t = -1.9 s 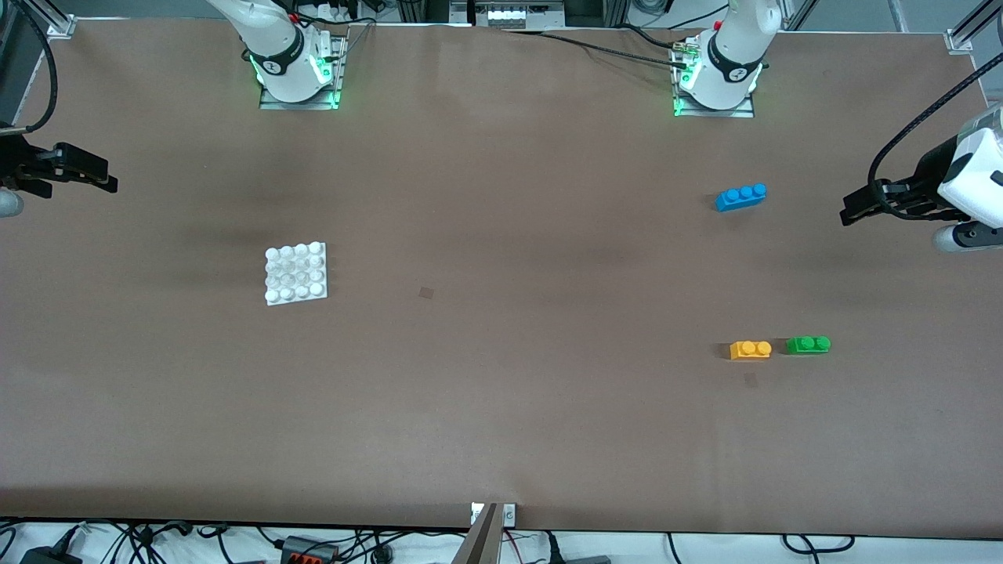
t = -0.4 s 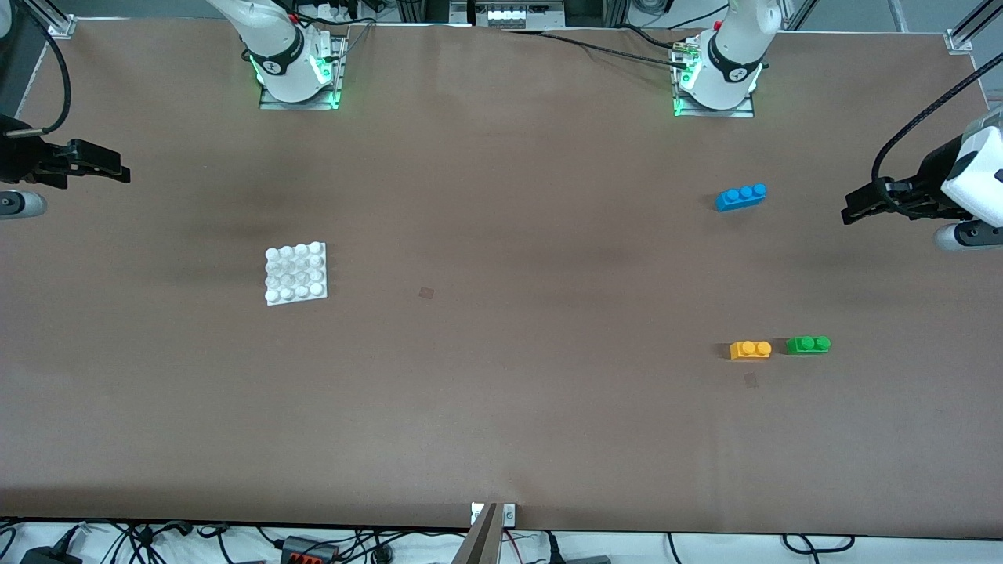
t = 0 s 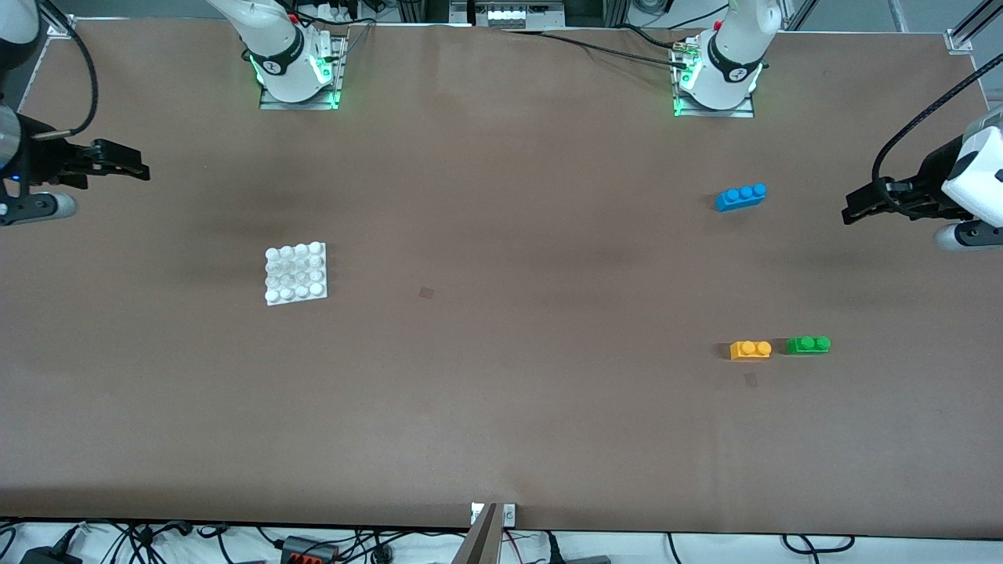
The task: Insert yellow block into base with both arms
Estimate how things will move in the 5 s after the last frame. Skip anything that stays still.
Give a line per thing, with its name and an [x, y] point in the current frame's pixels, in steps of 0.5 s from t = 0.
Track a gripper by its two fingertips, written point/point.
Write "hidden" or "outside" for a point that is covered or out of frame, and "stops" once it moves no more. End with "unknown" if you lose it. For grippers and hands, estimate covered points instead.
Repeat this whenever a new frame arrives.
white studded base: [296, 273] [296, 273] [296, 273] [296, 273] [296, 273] [296, 273] [297, 273] [305, 272] [347, 267] [396, 268] [442, 271]
robot's left gripper: [845, 219]/[905, 215] [846, 219]/[905, 215] [845, 219]/[905, 216] [820, 268]/[874, 265] [777, 322]/[824, 319] [748, 347]/[793, 345] [746, 358]/[788, 356] [738, 356]/[779, 353] [732, 355]/[772, 352] stops
robot's right gripper: [90, 183]/[146, 174] [164, 249]/[211, 234] [265, 285]/[307, 276] [263, 272]/[302, 266] [267, 267]/[297, 263] [262, 272]/[291, 269] [264, 273]/[288, 270] [269, 273]/[287, 270] [315, 269]/[332, 265] [364, 265]/[382, 263] [420, 272]/[436, 271]

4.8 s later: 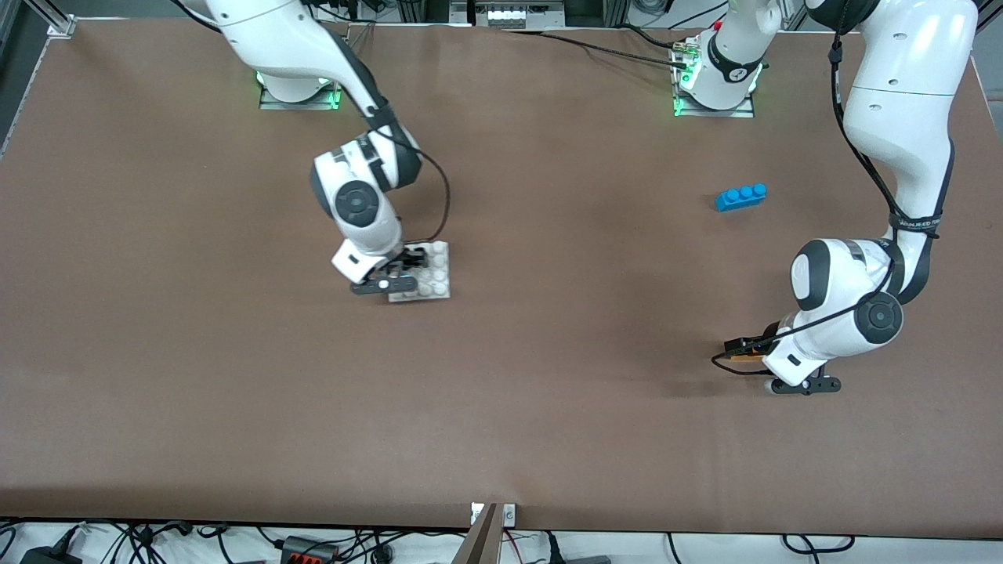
white studded base: [418, 271] [469, 271] [501, 269] [522, 266] [527, 270] stops
yellow block: [751, 349] [751, 349] [751, 349] [751, 349] [748, 348] [735, 344] [672, 322] [588, 293] hidden [540, 266] hidden
robot's left gripper: [728, 352]/[768, 351] [729, 353]/[770, 353] [732, 354]/[768, 354] [732, 352]/[767, 352] [734, 352]/[764, 353] [723, 347]/[754, 350] [662, 326]/[693, 332] [562, 283]/[594, 287] [530, 271]/[561, 273] [517, 270]/[546, 273] [517, 262]/[546, 265]
robot's right gripper: [387, 270]/[404, 269] [445, 273]/[461, 272] [468, 271]/[483, 271] [491, 267]/[505, 267] [501, 269]/[516, 270] [475, 254]/[493, 255] [328, 248]/[369, 243] [124, 199]/[191, 183] [30, 172]/[100, 164] [76, 177]/[140, 170] [82, 184]/[144, 179]

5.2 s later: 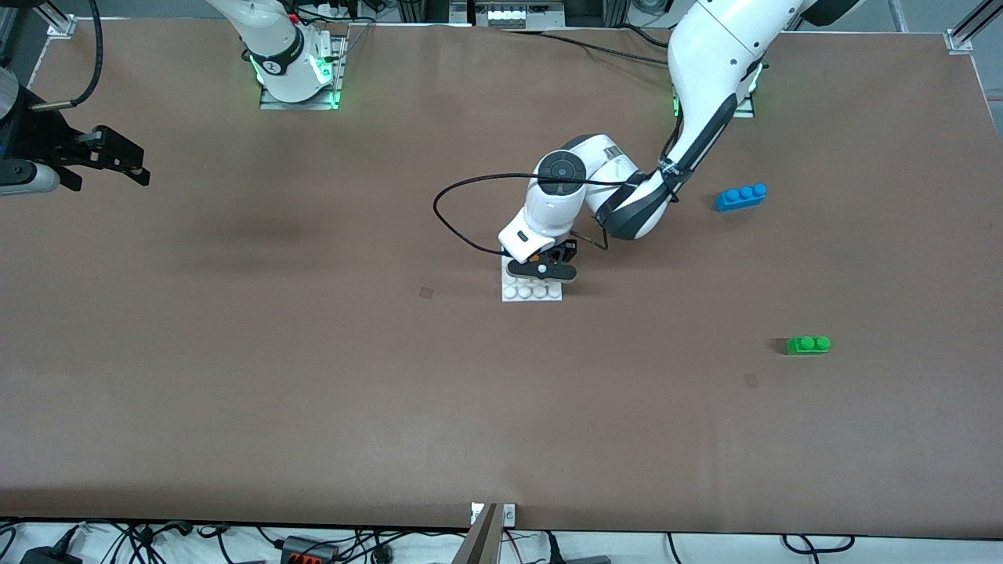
robot's left gripper: [518, 260]/[547, 263] [520, 260]/[549, 263] [518, 258]/[547, 261] [519, 259]/[547, 262] [534, 273]/[577, 274] [627, 317]/[675, 311] [732, 318]/[783, 305] [820, 290]/[878, 279] [865, 251]/[926, 236] [842, 224]/[900, 211] [839, 213]/[899, 203]

